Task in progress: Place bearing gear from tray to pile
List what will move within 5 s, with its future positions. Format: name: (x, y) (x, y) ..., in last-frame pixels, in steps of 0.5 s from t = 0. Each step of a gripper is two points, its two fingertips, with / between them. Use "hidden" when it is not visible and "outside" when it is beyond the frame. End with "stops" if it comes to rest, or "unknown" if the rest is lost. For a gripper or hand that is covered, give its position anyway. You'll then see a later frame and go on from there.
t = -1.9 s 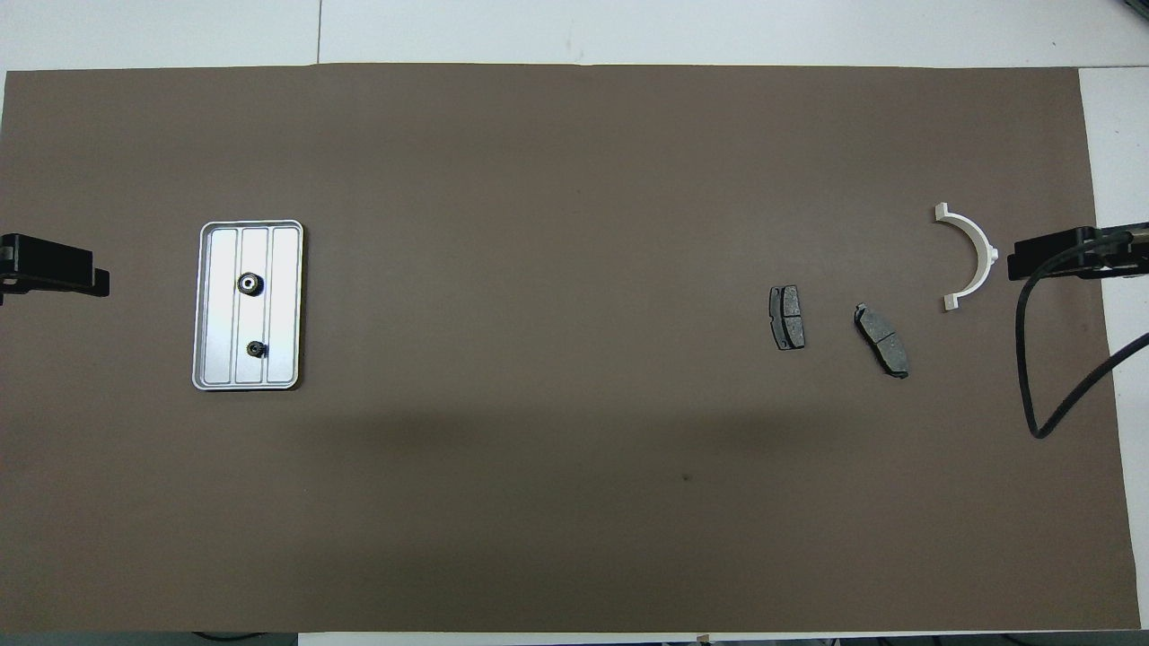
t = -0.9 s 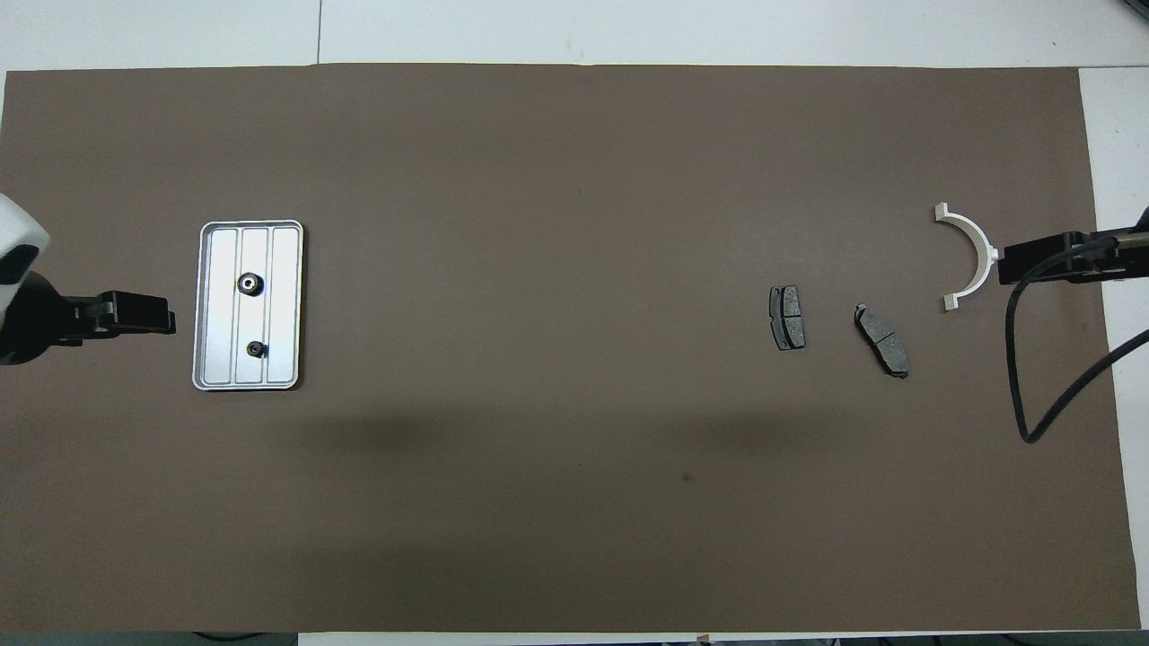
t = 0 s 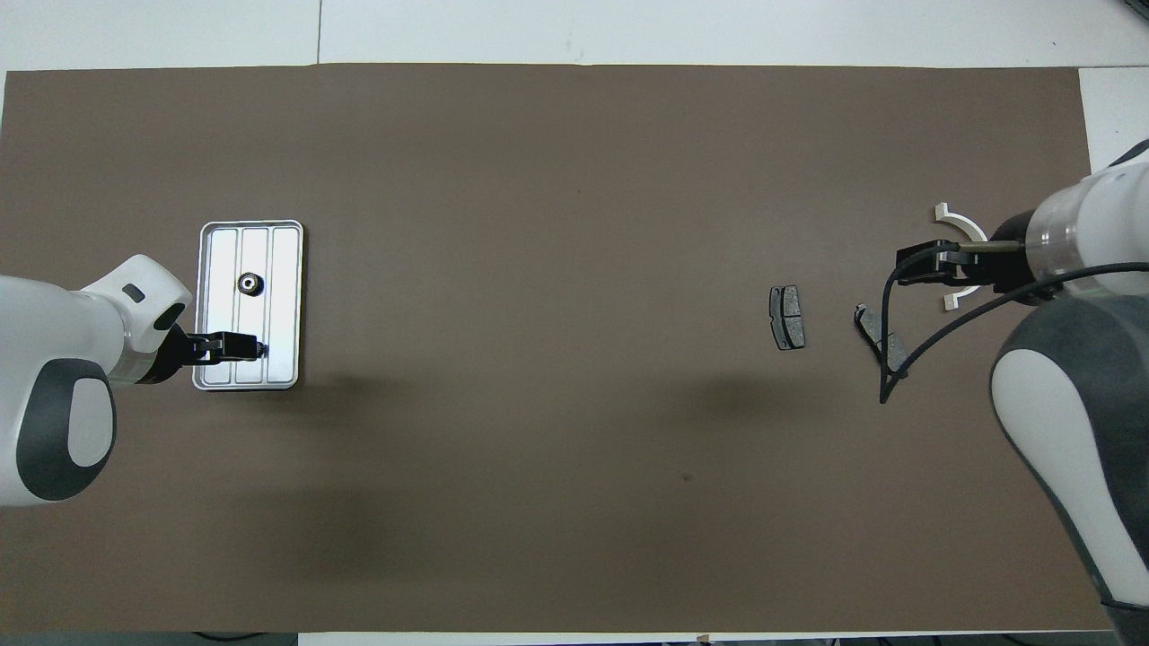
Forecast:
small black gear: (257, 348) hidden (257, 348) (257, 348) (257, 348) (257, 347) (280, 305) hidden hidden hidden hidden
robot's left gripper: (246, 349)/(177, 357) (259, 351)/(194, 358) (275, 342)/(212, 348) (279, 343)/(217, 349) (274, 344)/(229, 349) (261, 345)/(245, 347) (287, 311)/(270, 315) (460, 332)/(444, 339) (529, 319)/(515, 327) (533, 307)/(519, 315) (528, 310)/(514, 317)
robot's right gripper: (992, 281)/(903, 274) (936, 271)/(859, 255) (919, 267)/(846, 252) (915, 267)/(843, 251) (910, 268)/(839, 253) stops

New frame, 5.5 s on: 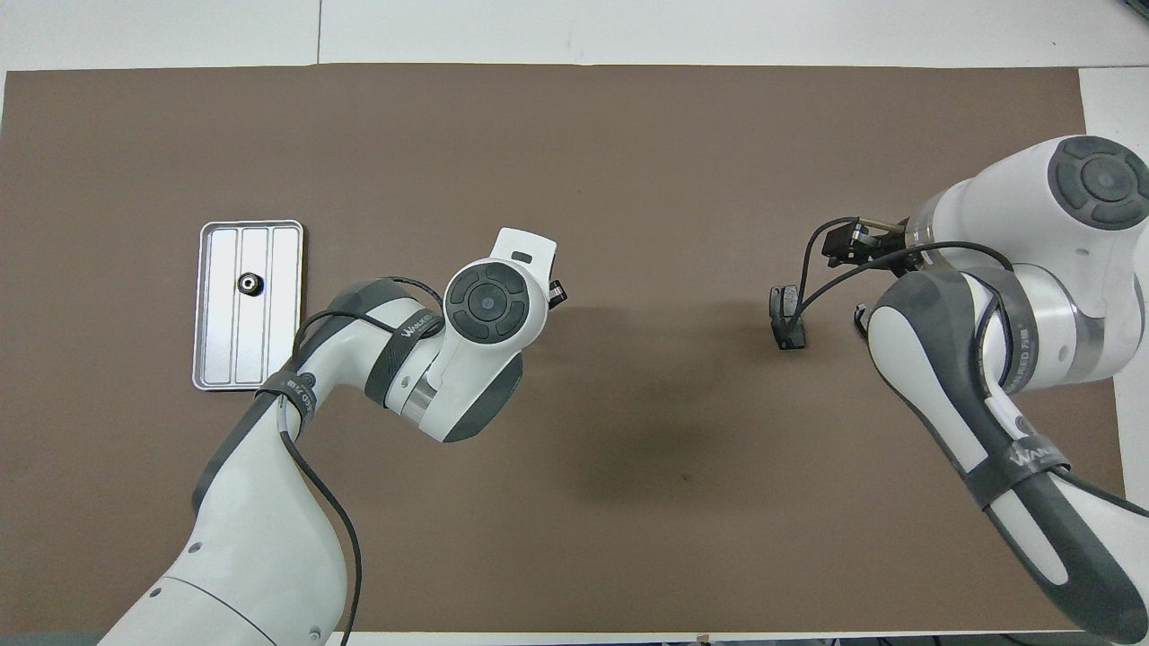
robot's left gripper: (527, 310)/(514, 318) (537, 301)/(503, 320) (534, 303)/(494, 324) (442, 280)/(389, 300) (315, 274)/(256, 286) (227, 276)/(168, 283) (218, 265)/(161, 270) (262, 273)/(209, 277) (269, 290)/(218, 292) stops
robot's right gripper: (902, 281)/(834, 259) (871, 291)/(807, 260) (846, 297)/(786, 262) (814, 300)/(755, 262) (709, 340)/(654, 297) (655, 347)/(602, 303) (582, 355)/(535, 310) (561, 356)/(515, 313) (563, 343)/(516, 303) (553, 327)/(505, 287) (552, 327)/(505, 288)

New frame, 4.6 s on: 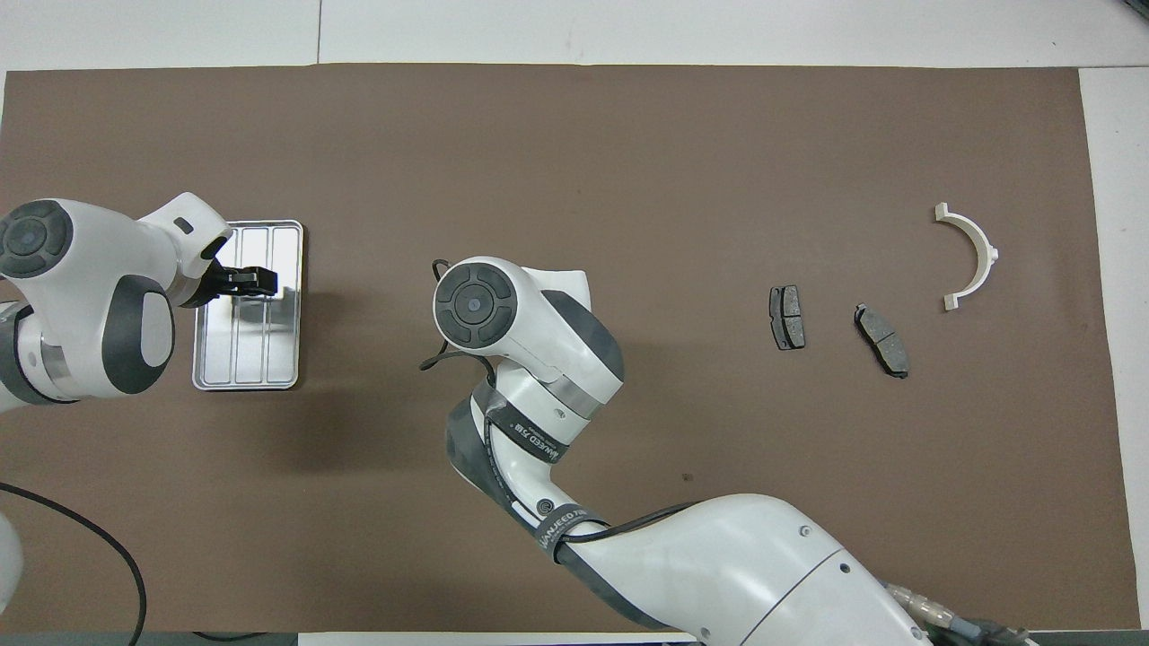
black bearing gear with silver centre: (250, 284) (250, 284) (250, 284) (226, 263) (236, 255) (239, 254) (237, 255) (237, 255) (237, 255) (382, 260) hidden
robot's left gripper: (265, 286)/(214, 289) (268, 283)/(219, 286) (257, 284)/(235, 285) (233, 270)/(209, 273) (248, 265)/(225, 269) (249, 262)/(225, 265) (248, 263)/(225, 266) (249, 262)/(225, 265) (248, 262)/(225, 265) (385, 272)/(362, 278) (531, 327)/(508, 337)
robot's right gripper: (554, 330)/(505, 290) (553, 328)/(506, 290) (549, 337)/(501, 307) (551, 335)/(504, 306) (555, 333)/(510, 303) (544, 329)/(513, 309) (538, 324)/(521, 313) (538, 325)/(525, 316) (573, 291)/(559, 283) (688, 248)/(669, 242) (797, 214)/(776, 212)

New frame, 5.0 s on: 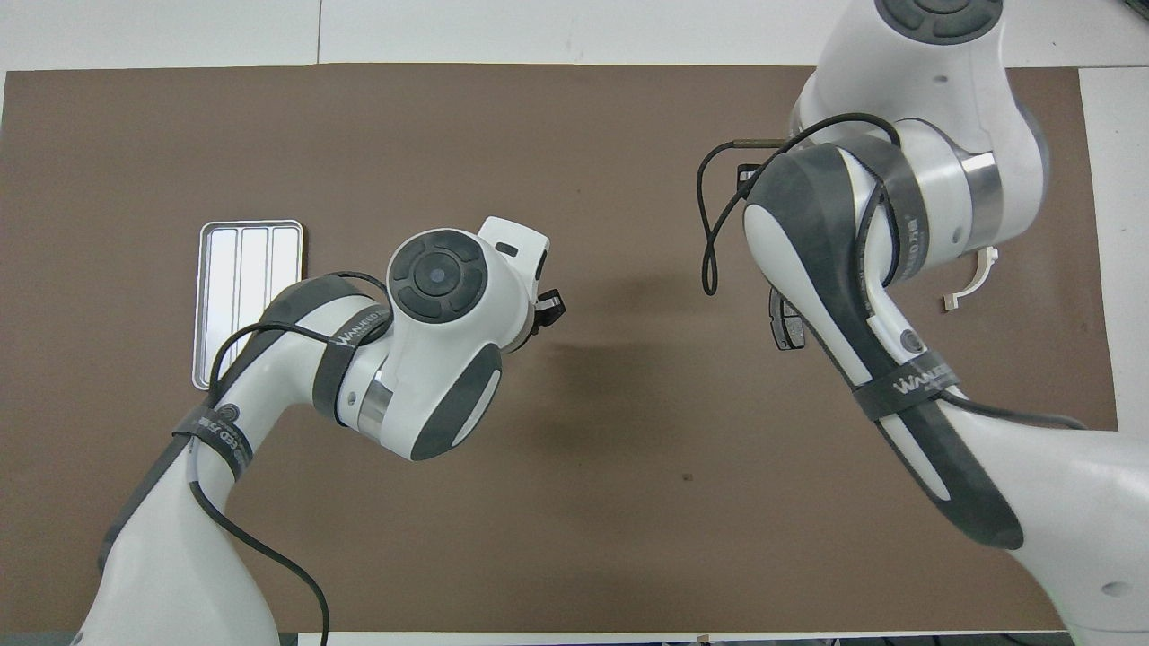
robot's left gripper: (527, 324)/(504, 334) (552, 345)/(530, 355) (545, 347)/(524, 356) (545, 348)/(525, 357) (548, 347)/(527, 356) (559, 333)/(502, 358) (415, 245)/(349, 268) (223, 209)/(145, 229) (108, 270)/(13, 287) (132, 302)/(38, 316) (102, 298)/(1, 312)
robot's right gripper: (792, 215)/(772, 213) (856, 203)/(838, 205) (881, 215)/(864, 217) (888, 229)/(871, 230) (881, 232)/(866, 232) (884, 230)/(868, 231) (905, 226)/(846, 229) (870, 241)/(802, 234) (719, 299)/(654, 270) (629, 347)/(568, 312) (577, 367)/(519, 335)

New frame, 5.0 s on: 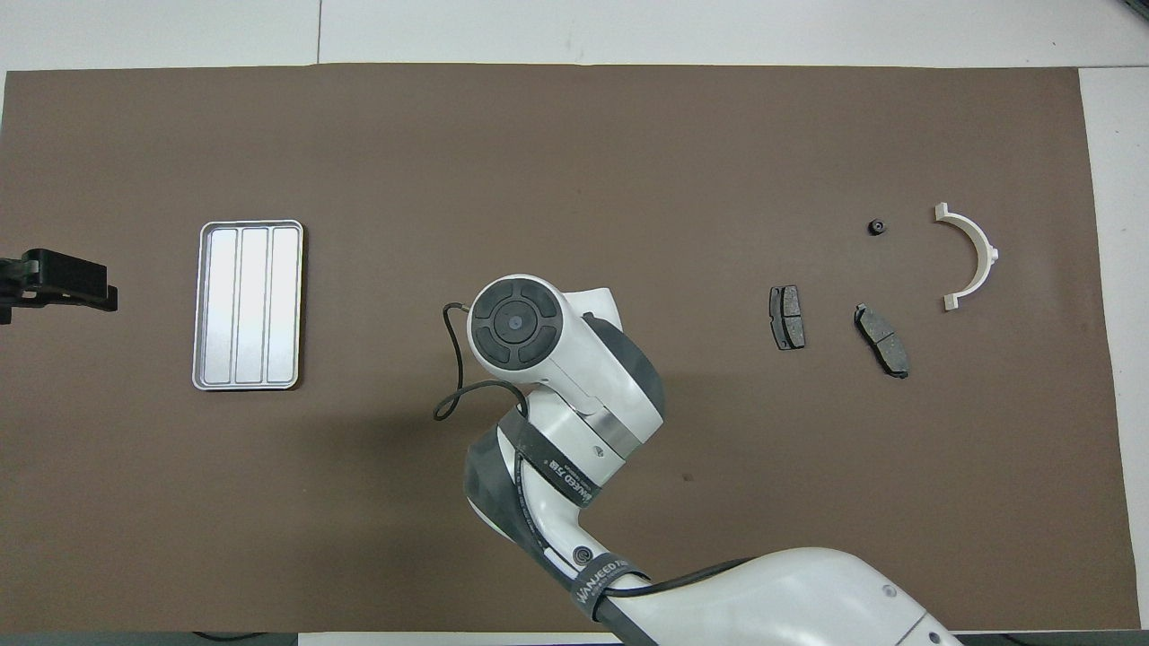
robot's left gripper: (103, 298)/(2, 312) (95, 293)/outside (106, 302)/(5, 314) (108, 312)/(8, 320) (109, 312)/(8, 321) (111, 313)/(10, 322) (111, 312)/(11, 321) (121, 289)/(20, 296) (131, 288)/(31, 293) stops
robot's right gripper: (574, 366)/(517, 334) (558, 363)/(503, 334) (566, 364)/(512, 335) (566, 365)/(517, 339) (550, 355)/(530, 345) (563, 345)/(543, 334) (663, 279)/(638, 271) (795, 238)/(767, 236) (847, 230)/(821, 231) (846, 235)/(822, 235) (833, 235)/(811, 235)

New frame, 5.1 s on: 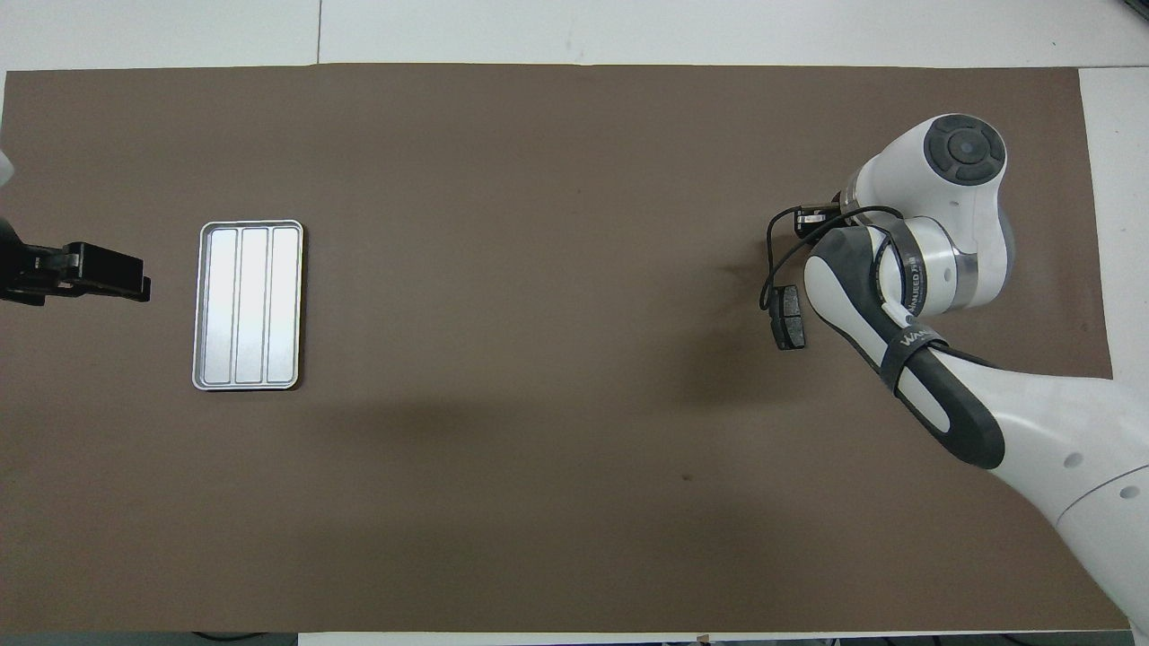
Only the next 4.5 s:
robot's right gripper: (833, 235)/(811, 235) (851, 231)/(794, 230) (881, 219)/(813, 218) (901, 220)/(829, 217) (980, 282)/(889, 276) (1027, 319)/(924, 319) (1070, 328)/(963, 324) (1049, 316)/(947, 313) (1054, 308)/(953, 303) (1059, 310)/(955, 307)

